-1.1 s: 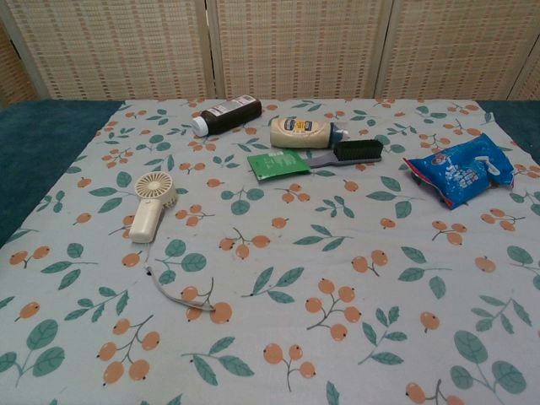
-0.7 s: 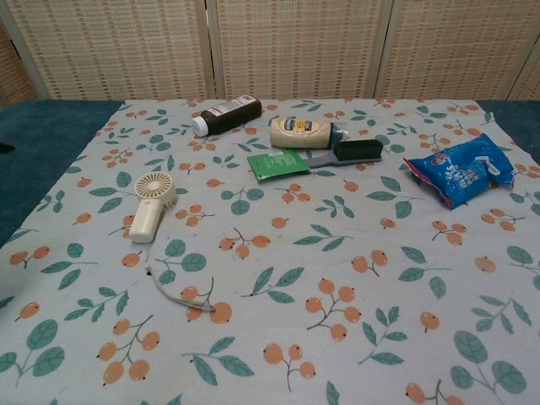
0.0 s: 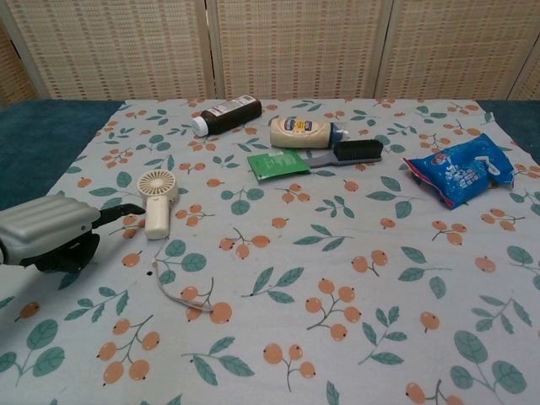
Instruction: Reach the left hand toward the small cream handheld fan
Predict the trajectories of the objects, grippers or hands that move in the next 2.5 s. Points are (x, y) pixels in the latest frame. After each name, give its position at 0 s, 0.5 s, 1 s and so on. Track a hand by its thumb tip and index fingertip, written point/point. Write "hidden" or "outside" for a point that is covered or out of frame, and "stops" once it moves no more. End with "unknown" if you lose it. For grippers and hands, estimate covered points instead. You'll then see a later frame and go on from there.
left robot hand: (94, 240)/(143, 211) (99, 223)/(147, 194) (109, 224)/(156, 195) (107, 229)/(155, 198) (103, 231)/(152, 200) outside

